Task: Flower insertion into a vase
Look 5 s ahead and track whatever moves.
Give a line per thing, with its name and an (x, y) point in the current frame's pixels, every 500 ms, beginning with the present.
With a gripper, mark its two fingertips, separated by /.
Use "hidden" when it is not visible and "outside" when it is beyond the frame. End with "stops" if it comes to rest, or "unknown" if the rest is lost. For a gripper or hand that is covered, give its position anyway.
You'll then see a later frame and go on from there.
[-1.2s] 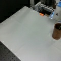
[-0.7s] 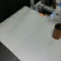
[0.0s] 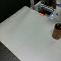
red flower with green stem: (59, 23) (60, 24) hidden hidden hidden hidden hidden hidden (56, 16) hidden hidden
gripper: outside outside outside outside outside outside outside outside (57, 22)/(60, 24) (53, 21)/(60, 25) (50, 23)/(58, 28)

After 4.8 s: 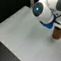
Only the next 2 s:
gripper: (51, 22)/(60, 26) (47, 26)/(56, 31) (44, 28)/(53, 33) (40, 27)/(49, 32) (32, 25)/(40, 30)

